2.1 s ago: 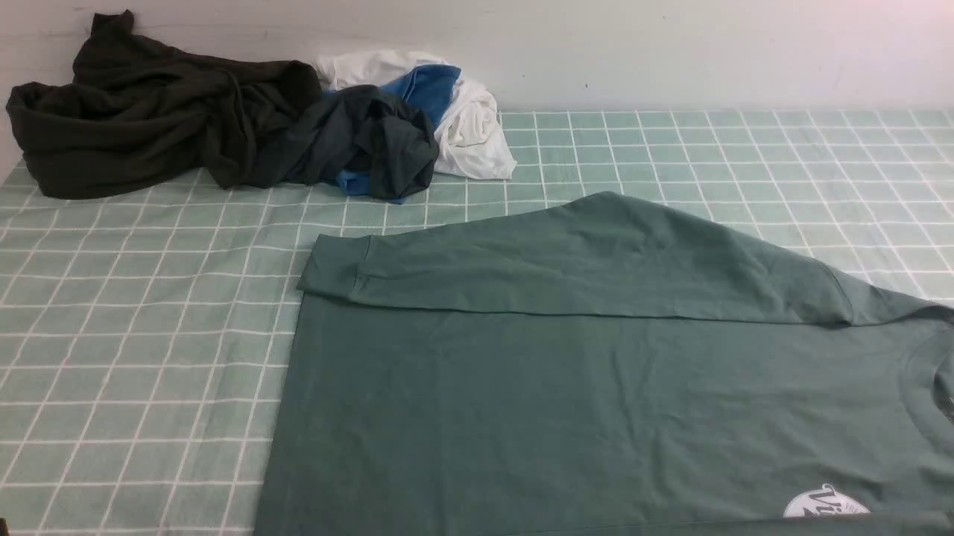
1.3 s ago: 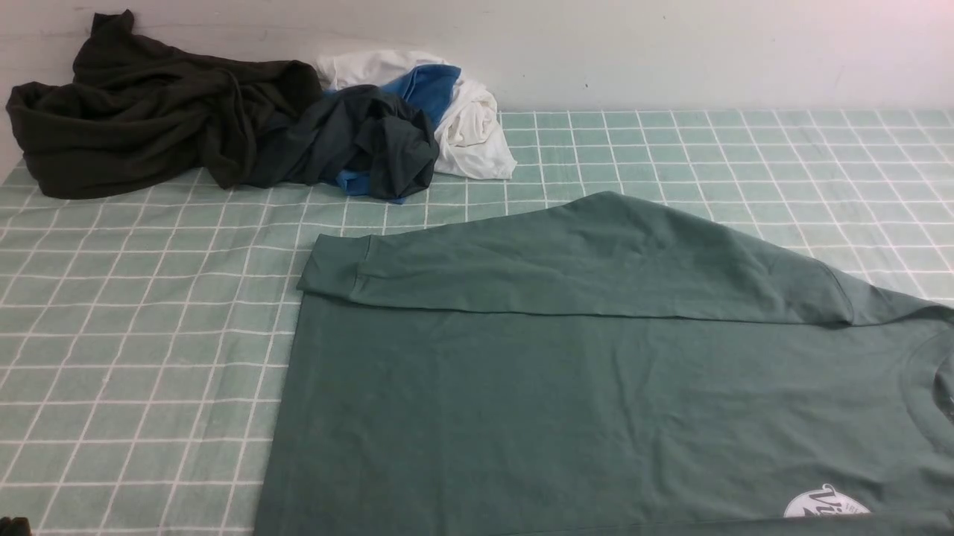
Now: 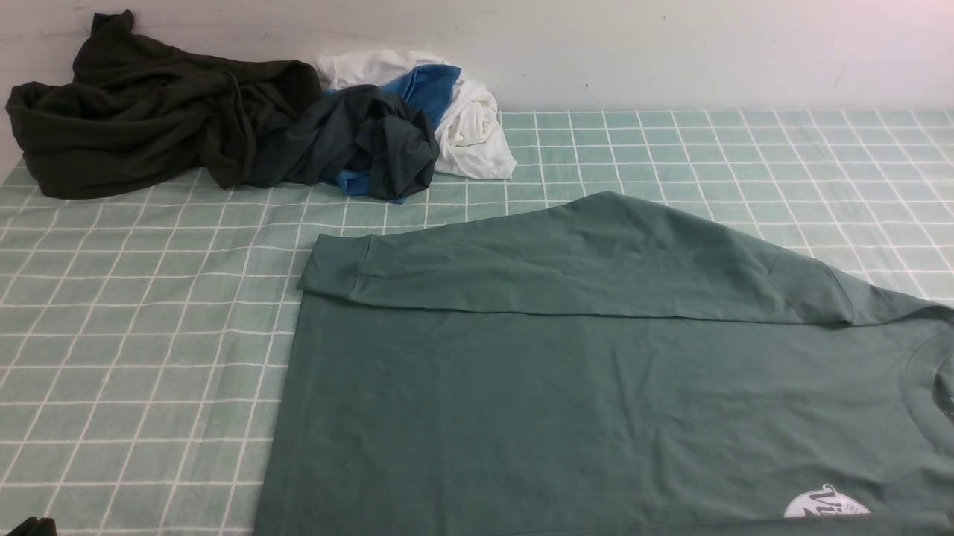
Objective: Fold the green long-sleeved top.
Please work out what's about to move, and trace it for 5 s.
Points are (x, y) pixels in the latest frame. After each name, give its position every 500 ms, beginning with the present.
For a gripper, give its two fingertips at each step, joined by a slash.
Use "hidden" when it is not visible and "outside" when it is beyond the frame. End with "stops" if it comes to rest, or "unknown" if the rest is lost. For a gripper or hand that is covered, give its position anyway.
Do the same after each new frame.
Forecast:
robot's left gripper: (46, 535)/(46, 535) (115, 523)/(115, 523) (58, 457)/(58, 457) (62, 437)/(62, 438) (293, 524)/outside outside (346, 447)/(347, 449) (377, 346)/(379, 348) (377, 356)/(379, 358) (388, 355)/(389, 357) (401, 332)/(403, 334)
robot's right gripper: outside outside outside (940, 371)/(940, 371) (859, 532)/(859, 532) (855, 516)/(855, 516) (882, 481)/(882, 481) (916, 472)/(916, 472) outside (919, 521)/outside outside

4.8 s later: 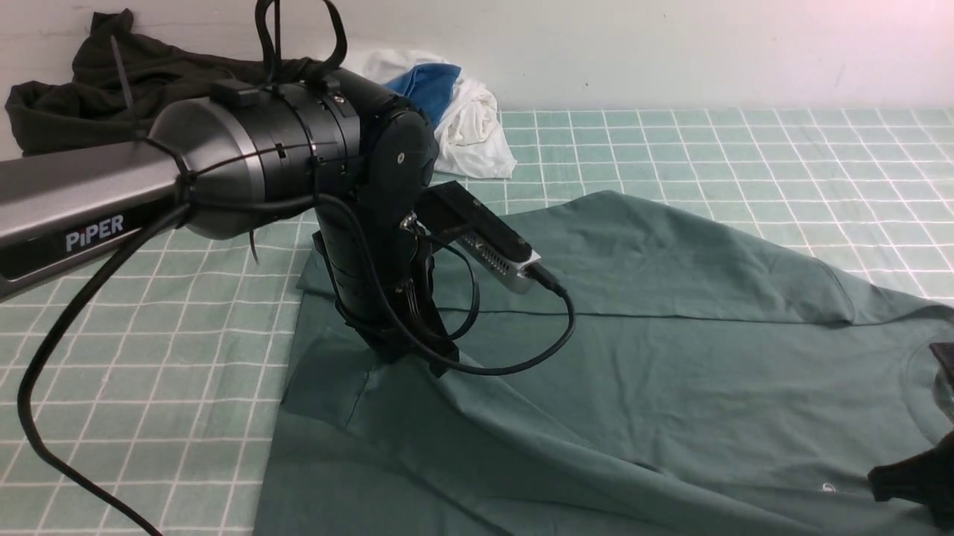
robot's left gripper: (394, 353)/(396, 355) (410, 311)/(415, 317) (331, 244)/(376, 268) (298, 277)/(334, 284) (315, 248)/(316, 249) (323, 149)/(324, 149) (265, 482)/(277, 484) outside outside outside outside
robot's right gripper: (948, 521)/(953, 521) outside outside (940, 371)/outside (938, 370)/outside (937, 370)/outside (943, 343)/outside (870, 478)/(922, 446) (854, 462)/(905, 426) (859, 457)/(910, 421) (880, 457)/(930, 418)

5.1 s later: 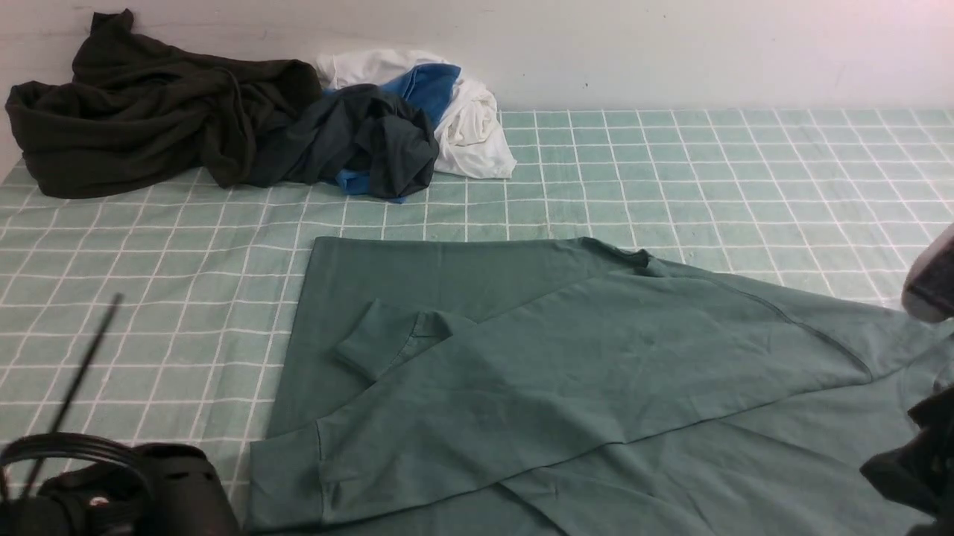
green long-sleeved top: (592, 404) (578, 408) (564, 413) (560, 393) (563, 355) (566, 331) (568, 333) (569, 335) (569, 335) (577, 320) (584, 305)
robot's left gripper: outside outside outside outside (190, 332)/(192, 335) (269, 229)/(273, 232) (249, 184)/(283, 203) (281, 307)/(282, 307) (272, 383)/(272, 383) (241, 324)/(241, 324) (162, 272)/(162, 272)
robot's right gripper: (882, 473)/(925, 428) outside outside outside (811, 296)/(812, 292) (748, 260)/(752, 252) (803, 265)/(843, 250) (916, 368)/outside (937, 388)/outside (946, 378)/(950, 378) (843, 110)/(847, 109)

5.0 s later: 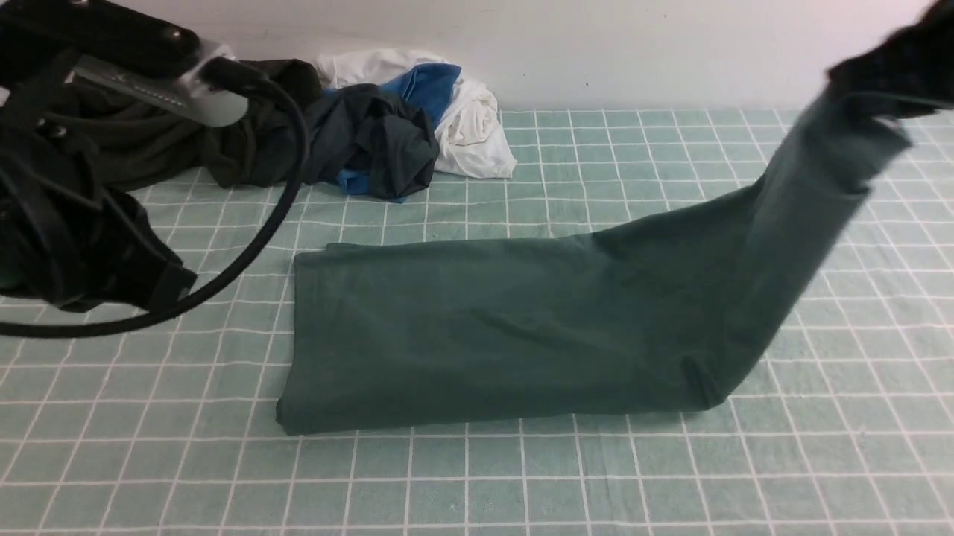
green long-sleeved top: (584, 305) (475, 325) (473, 333) stops
robot's left gripper: (162, 272)/(162, 272) (29, 416)/(29, 416) outside outside outside outside outside outside outside outside outside
robot's right gripper: (843, 110)/(847, 109) (368, 251)/(377, 248) (364, 160)/(406, 136) (570, 171)/(572, 170) (747, 375)/(747, 375) (800, 351)/(801, 351) outside outside outside stops

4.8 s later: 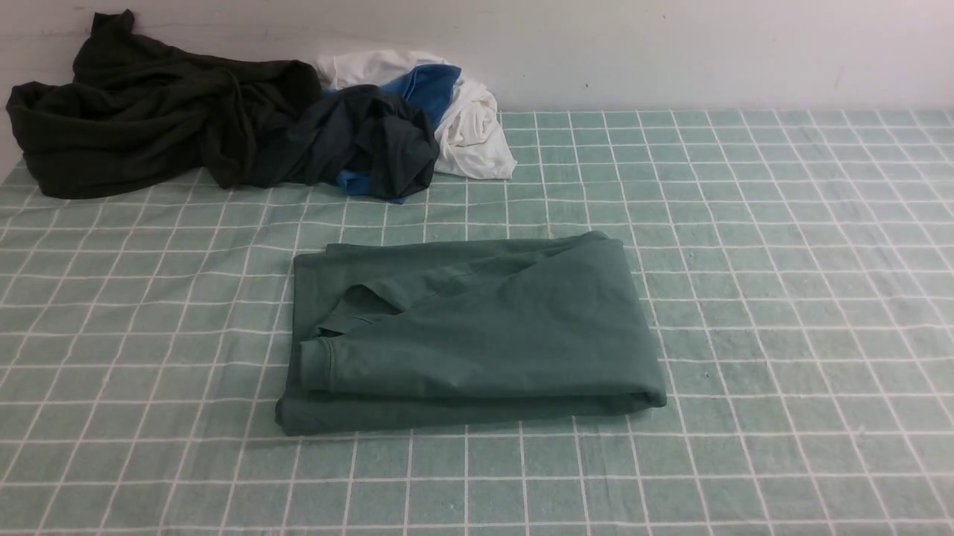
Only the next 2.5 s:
robot's left gripper: outside outside (23, 530)/(23, 530) stops

